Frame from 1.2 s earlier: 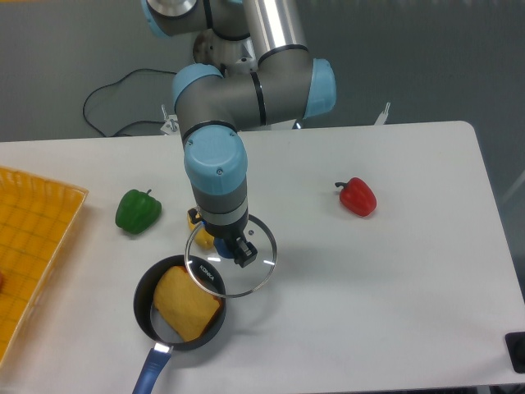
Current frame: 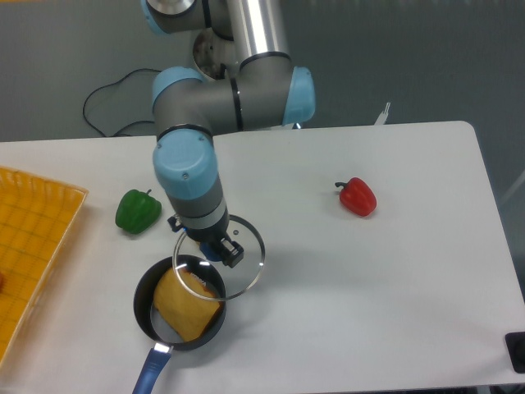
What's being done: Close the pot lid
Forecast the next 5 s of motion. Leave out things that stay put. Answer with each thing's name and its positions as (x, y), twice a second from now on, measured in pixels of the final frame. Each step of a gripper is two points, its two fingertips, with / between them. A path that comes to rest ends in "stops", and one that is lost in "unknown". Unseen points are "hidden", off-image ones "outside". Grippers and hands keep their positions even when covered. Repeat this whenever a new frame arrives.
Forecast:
glass pot lid with blue knob: (219, 258) (198, 273) (184, 285) (180, 292) (179, 295) stops
gripper: (226, 256)/(211, 242) (195, 275)/(180, 262) (188, 283)/(171, 271) (184, 292)/(167, 280) (184, 292)/(167, 280) (182, 293)/(165, 281) (182, 293)/(164, 280) (183, 295)/(161, 279) (182, 297)/(160, 281) (186, 298)/(164, 282) (187, 299)/(165, 282)

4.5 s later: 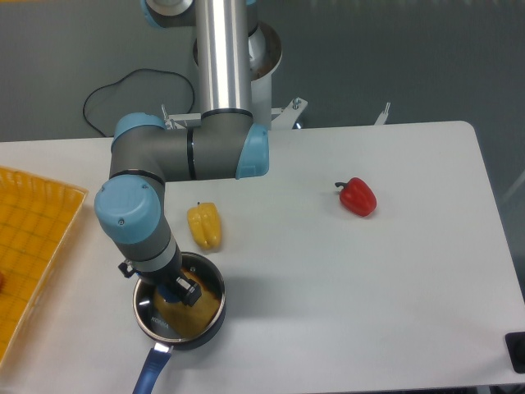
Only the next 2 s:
gripper: (186, 298)/(164, 282) (187, 299)/(165, 282) (192, 302)/(157, 276) (205, 288)/(176, 254) (271, 259)/(250, 219)

